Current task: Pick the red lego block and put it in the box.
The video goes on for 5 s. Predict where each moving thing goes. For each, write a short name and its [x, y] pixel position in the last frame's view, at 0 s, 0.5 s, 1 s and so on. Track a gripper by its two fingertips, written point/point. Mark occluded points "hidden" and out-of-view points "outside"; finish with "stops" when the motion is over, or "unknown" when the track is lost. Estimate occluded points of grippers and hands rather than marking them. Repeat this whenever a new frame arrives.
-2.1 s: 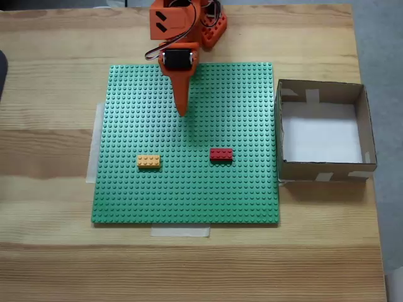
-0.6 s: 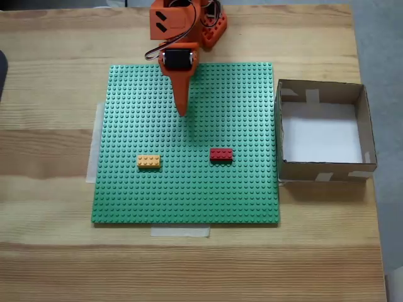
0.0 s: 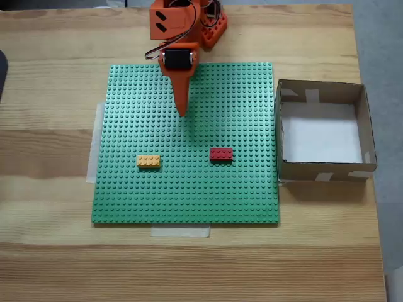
orange robot gripper: [182, 115]/[182, 113] [182, 115]/[182, 113] [182, 115]/[182, 113] [181, 113]/[181, 110] [180, 110]/[180, 108] [179, 108]/[180, 106] [189, 110]/[190, 108] [203, 133]/[202, 125] [217, 161]/[215, 144] [221, 168]/[219, 146] [220, 175]/[219, 150]

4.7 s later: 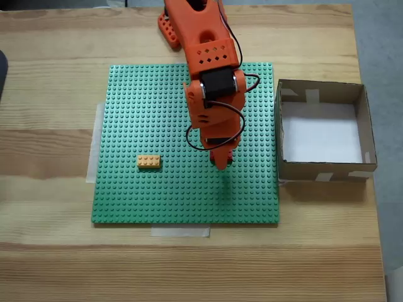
red lego block: [221, 155] [221, 155] [221, 155] [221, 155] hidden hidden hidden hidden hidden [261, 87] [298, 87]
orange robot gripper: [222, 169]/[219, 146] [220, 178]/[219, 152] [221, 175]/[219, 151] [222, 172]/[220, 150] [222, 165]/[220, 150] [221, 159]/[220, 149] [224, 150]/[223, 140] [233, 129]/[230, 120] [242, 108]/[238, 99] [264, 91]/[259, 83] [304, 92]/[296, 84]

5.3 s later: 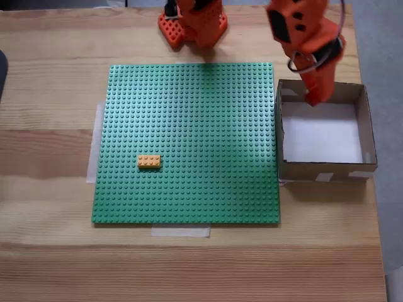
red lego block: [317, 96] [325, 121] [321, 133] [324, 134] [325, 135] stops
orange robot gripper: [324, 101]/[314, 92] [332, 126]/[321, 118] [329, 138]/[317, 128] [332, 140]/[319, 130] [335, 141]/[319, 130] [334, 136]/[319, 127] [311, 126]/[301, 119] [251, 111]/[248, 106] [201, 107]/[201, 104] [177, 112]/[178, 109] [177, 113]/[178, 110]

